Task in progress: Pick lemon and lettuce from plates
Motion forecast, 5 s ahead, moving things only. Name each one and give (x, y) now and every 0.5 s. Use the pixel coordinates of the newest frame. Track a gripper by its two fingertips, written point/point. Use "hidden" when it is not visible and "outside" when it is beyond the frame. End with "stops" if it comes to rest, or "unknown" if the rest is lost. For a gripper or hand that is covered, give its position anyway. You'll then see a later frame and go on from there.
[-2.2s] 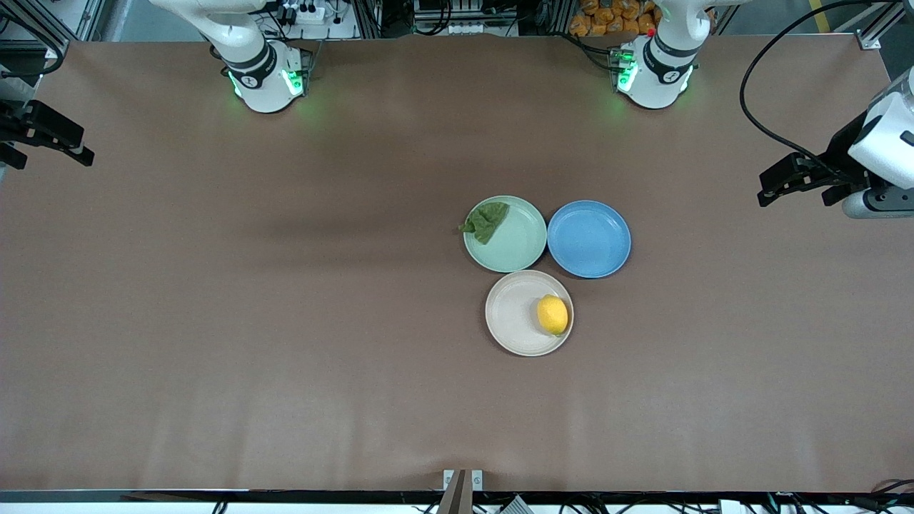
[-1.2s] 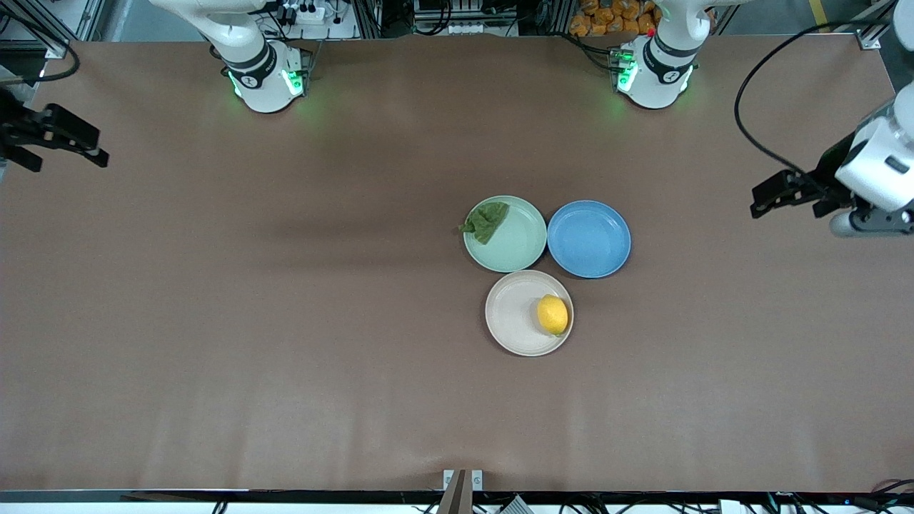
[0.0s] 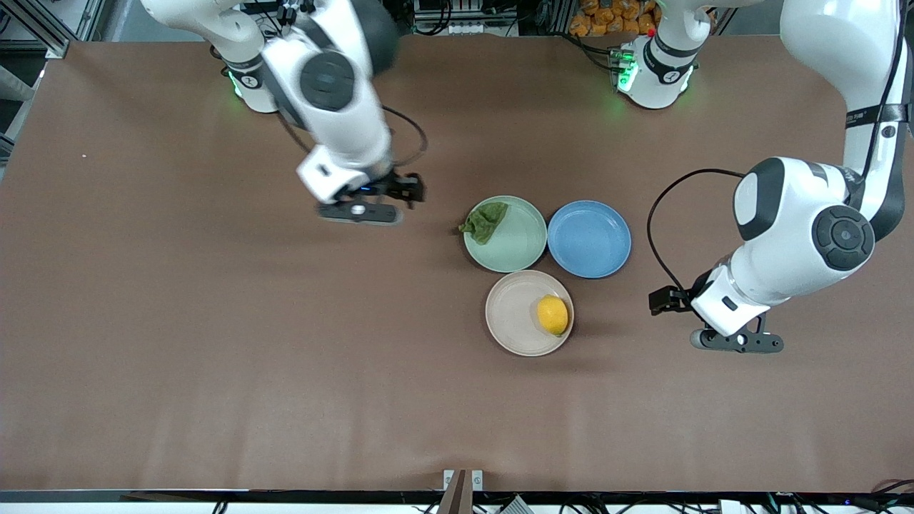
green lettuce leaf: (486, 221) (486, 221) (485, 223) (484, 225) (483, 229) (483, 231) hidden hidden (173, 254) (197, 290) (239, 306)
robot's left gripper: (654, 311)/(700, 315) (669, 321)/(714, 322) (653, 327)/(695, 327) (651, 328)/(693, 328) (649, 328)/(691, 328) (613, 331)/(654, 332) (586, 327)/(627, 327) (563, 321)/(602, 315) (532, 306)/(571, 300) (536, 309)/(574, 305) (533, 316)/(571, 309)
robot's right gripper: (362, 201)/(409, 205) (447, 203)/(484, 214) (468, 217)/(500, 229) (473, 220)/(493, 227) (479, 226)/(484, 228) (484, 232)/(485, 232) (463, 231)/(465, 232) (331, 225)/(333, 225) (175, 255)/(176, 255) (192, 292)/(194, 292) (235, 308)/(236, 308)

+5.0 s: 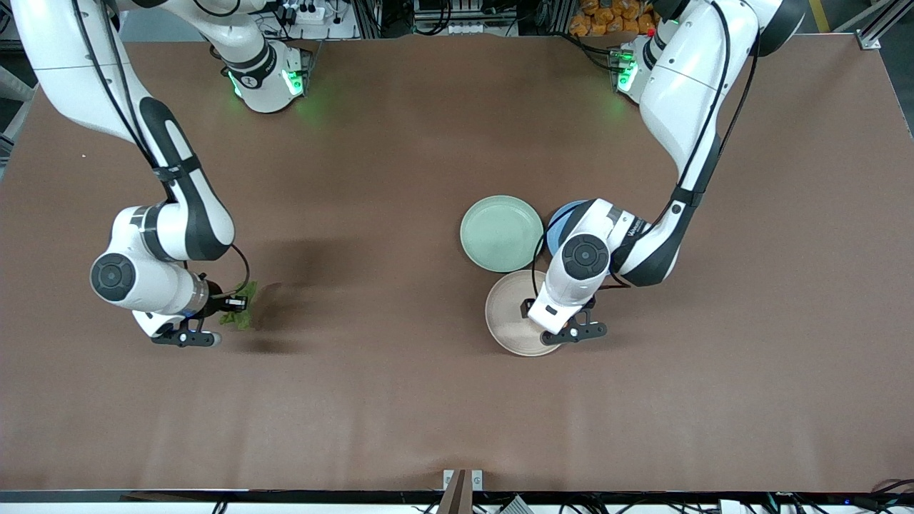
yellow lemon: hidden hidden (567, 328) (593, 327) (656, 324) (693, 298) (698, 291) (692, 293) (686, 294) (681, 292) (676, 290)
robot's left gripper: (533, 315)/(571, 309) (538, 321)/(563, 313) (551, 335)/(577, 325) (576, 326)/(605, 317) (640, 323)/(670, 315) (685, 297)/(714, 293) (673, 272)/(699, 271) (685, 284)/(711, 284) (671, 289)/(709, 291) (646, 281)/(684, 283) (653, 255)/(693, 257)
robot's right gripper: (235, 308)/(236, 308) (239, 309)/(255, 309) (197, 312)/(238, 313) (149, 290)/(198, 291) (92, 245)/(150, 244) (69, 214)/(129, 212) (50, 188)/(113, 187) (46, 175)/(108, 172) (41, 172)/(101, 171) (62, 182)/(123, 179) (62, 182)/(123, 178)

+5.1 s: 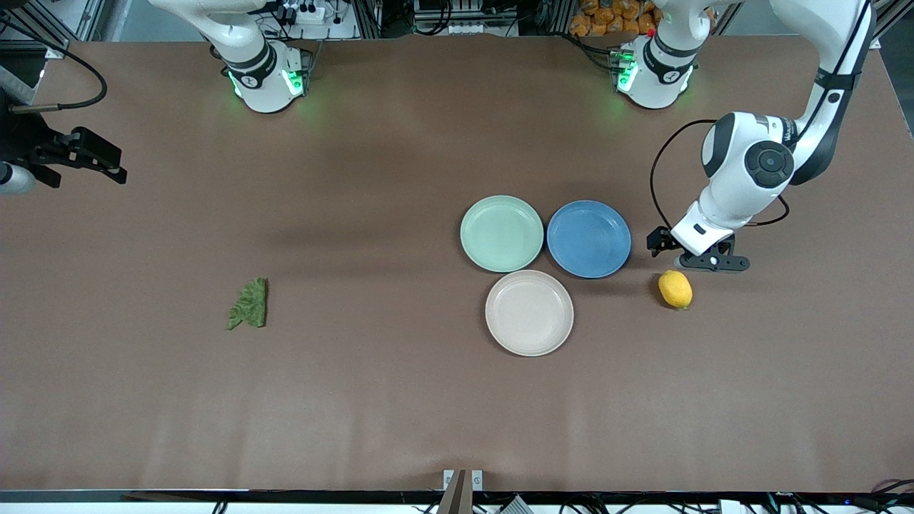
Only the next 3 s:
robot's left gripper: (654, 254)/(694, 257) (670, 235)/(712, 236) (680, 246)/(724, 245) (710, 244)/(761, 243) (721, 218)/(778, 219) (729, 207)/(788, 208) (731, 204)/(791, 204)

